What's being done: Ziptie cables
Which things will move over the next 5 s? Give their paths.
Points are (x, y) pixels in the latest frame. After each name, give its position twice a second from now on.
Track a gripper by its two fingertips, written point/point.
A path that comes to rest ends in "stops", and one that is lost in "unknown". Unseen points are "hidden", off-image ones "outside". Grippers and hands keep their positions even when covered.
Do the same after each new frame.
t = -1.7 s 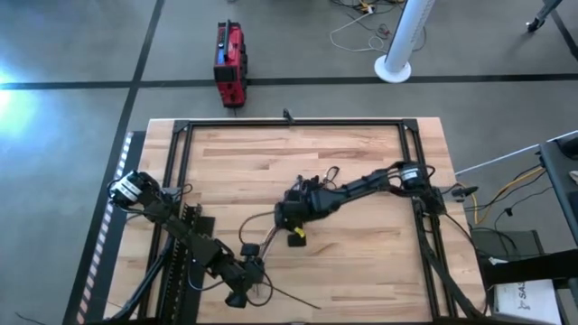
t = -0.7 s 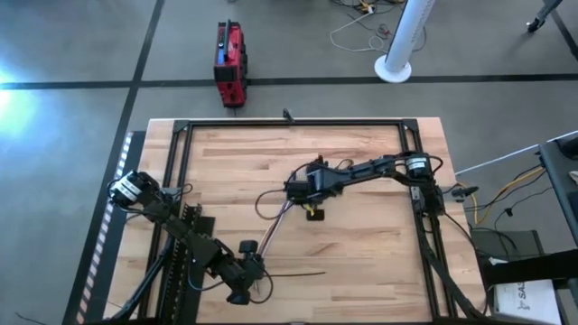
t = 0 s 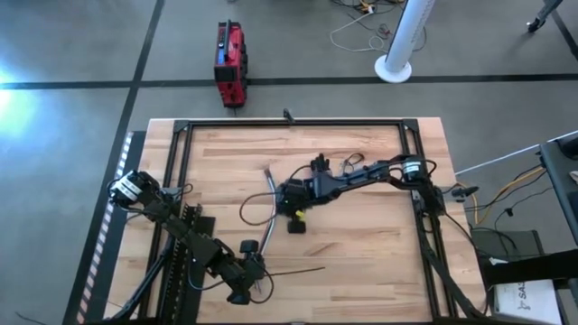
long black zip tie: (291, 273) (289, 265) (284, 264) (281, 266) (278, 268) (275, 267) stops
left gripper: (260, 272)/(257, 275) (260, 271)/(257, 275) (260, 271)/(257, 274) (260, 270)/(257, 274) (260, 269)/(257, 273) (258, 268)/(255, 271) (257, 268)/(254, 271) (255, 266)/(253, 270) (252, 264)/(249, 268) stops
right gripper: (275, 199)/(277, 214) (270, 218)/(273, 235) (273, 246)/(277, 261) (268, 256)/(271, 265) (264, 264)/(266, 268) stops

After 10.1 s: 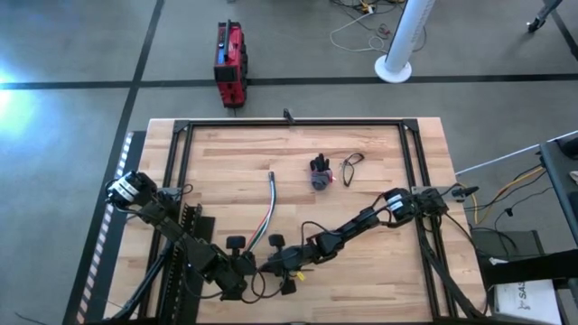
multicolored cable bundle: (263, 227) (263, 227) (262, 227) (261, 228) (261, 228) (260, 230) (260, 231) (259, 231) (259, 231) (259, 231) (276, 229)
long black zip tie: (276, 269) (276, 270) (276, 269) (276, 269) (275, 268) (275, 269) (275, 269) (275, 269) (275, 269) (275, 269) (289, 271)
black slotted cable duct: (179, 264) (179, 264) (179, 264) (179, 264) (179, 264) (179, 264) (179, 264) (179, 264) (179, 264) (201, 253) (238, 229)
flat black duct cover: (195, 274) (195, 274) (195, 274) (195, 274) (195, 274) (195, 274) (195, 274) (195, 274) (195, 274) (217, 269) (247, 255)
left gripper: (248, 266)/(246, 270) (248, 266)/(246, 270) (247, 265)/(245, 269) (245, 262)/(242, 267) (242, 259)/(238, 265) (249, 246)/(243, 261) (245, 237)/(238, 259) (219, 229)/(210, 253) (205, 226)/(191, 242) (226, 223)/(213, 238) (268, 211)/(257, 227)
right gripper: (257, 268)/(259, 271) (257, 268)/(259, 271) (258, 268)/(260, 271) (261, 268)/(262, 271) (263, 268)/(265, 271) (280, 255)/(282, 269) (298, 247)/(298, 266) (309, 247)/(310, 264) (309, 247)/(310, 264) (302, 247)/(303, 264) (301, 242)/(301, 259)

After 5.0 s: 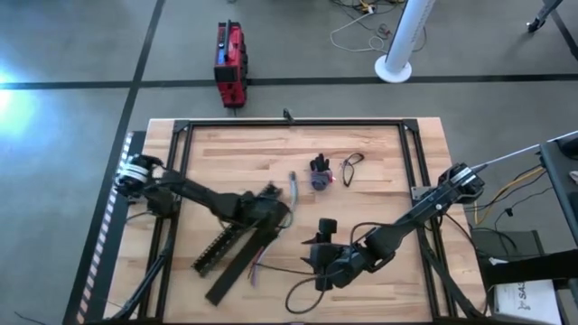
multicolored cable bundle: (276, 229) (284, 229) (292, 229) (294, 229) (294, 229) (294, 229) (300, 227) (295, 227) (289, 226) (290, 226) (283, 230)
long black zip tie: (289, 271) (294, 273) (300, 276) (301, 276) (301, 276) (302, 276) (308, 275) (311, 264) (315, 245) (322, 223) (313, 220)
black slotted cable duct: (238, 229) (242, 227) (247, 224) stops
flat black duct cover: (247, 255) (253, 253) (259, 252) stops
left gripper: (268, 211)/(257, 227) (255, 222)/(254, 237) (242, 232)/(251, 247) (240, 234)/(251, 249) (241, 234)/(251, 248) (242, 234)/(252, 247) (243, 232)/(253, 247) (255, 232)/(266, 250) (271, 232)/(281, 255) (285, 241)/(291, 263) (288, 240)/(295, 256)
right gripper: (301, 242)/(301, 259) (300, 223)/(303, 241) (299, 205)/(305, 222) (299, 201)/(306, 217) (298, 201)/(306, 216) (298, 200)/(306, 215) (302, 205)/(306, 213) (294, 201)/(294, 206) (285, 202)/(283, 206) (280, 208)/(278, 212) (276, 214)/(275, 218)

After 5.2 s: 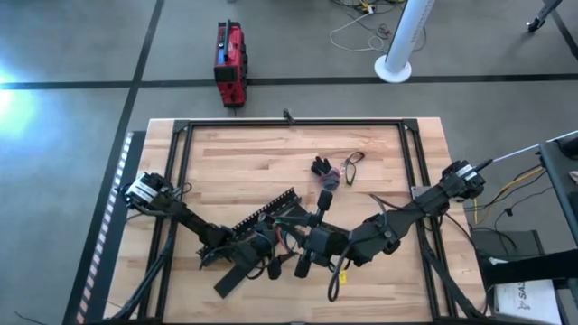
multicolored cable bundle: (281, 231) (276, 230) (256, 227) (245, 231) (246, 228) (250, 220) (253, 219) (254, 220) stops
long black zip tie: (310, 219) (290, 214) (217, 240) (193, 252) (192, 252) (197, 246) (200, 242) stops
left gripper: (289, 239)/(296, 254) (280, 244)/(282, 247) (226, 244)/(227, 247) (202, 249)/(204, 252) (204, 248)/(206, 252) (211, 243)/(213, 247) (214, 241)/(216, 245) stops
right gripper: (275, 217)/(274, 220) (275, 215)/(274, 219) (280, 208)/(278, 211) (282, 209)/(280, 212) (282, 206)/(281, 209) (282, 200)/(281, 204) (282, 199)/(282, 202) (285, 199)/(285, 203) (287, 198)/(288, 202) (289, 198)/(290, 201) (292, 198)/(293, 201)

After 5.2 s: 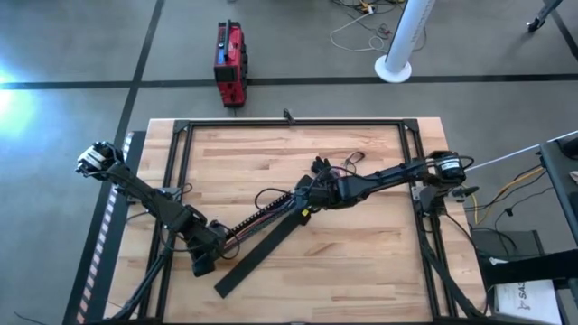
multicolored cable bundle: (256, 224) (252, 225) (249, 227) (246, 228) (245, 229) (244, 229) (244, 230) stops
long black zip tie: (202, 246) (199, 246) (196, 246) (193, 246) (192, 247) (191, 247) (191, 248) stops
black slotted cable duct: (248, 227) (244, 229) (241, 231) (237, 233) stops
left gripper: (215, 244)/(218, 247) (214, 243)/(217, 248) (213, 243)/(216, 249) (211, 242)/(215, 249) (217, 239)/(220, 246) (224, 235)/(226, 243) (230, 234)/(232, 240) stops
right gripper: (294, 198)/(294, 201) (290, 201)/(291, 204) (287, 204)/(288, 207) (284, 207)/(285, 210) (283, 207)/(285, 211) (283, 208)/(285, 212) (283, 209)/(284, 213) (283, 211)/(284, 215) (284, 214)/(285, 218) stops

